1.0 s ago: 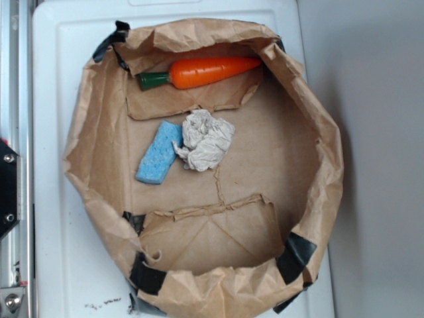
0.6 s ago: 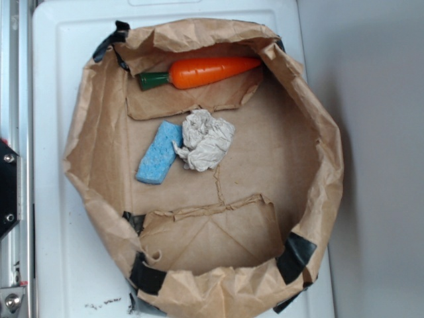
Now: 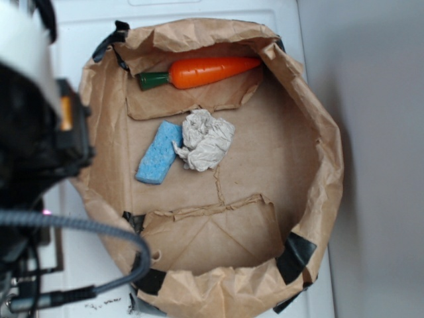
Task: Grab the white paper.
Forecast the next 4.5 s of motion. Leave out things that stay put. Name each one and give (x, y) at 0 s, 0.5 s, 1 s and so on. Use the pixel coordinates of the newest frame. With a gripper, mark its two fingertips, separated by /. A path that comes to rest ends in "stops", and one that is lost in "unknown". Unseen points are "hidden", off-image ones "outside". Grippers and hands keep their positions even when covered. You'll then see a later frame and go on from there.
black robot gripper: (41, 142)/(32, 215) (161, 116)/(150, 182) (166, 116)/(154, 181) (166, 116)/(155, 181) (181, 124)/(175, 189) (196, 133)/(197, 198) (199, 134)/(205, 198) (202, 131)/(211, 193) (203, 109)/(213, 167) (205, 117)/(215, 156)

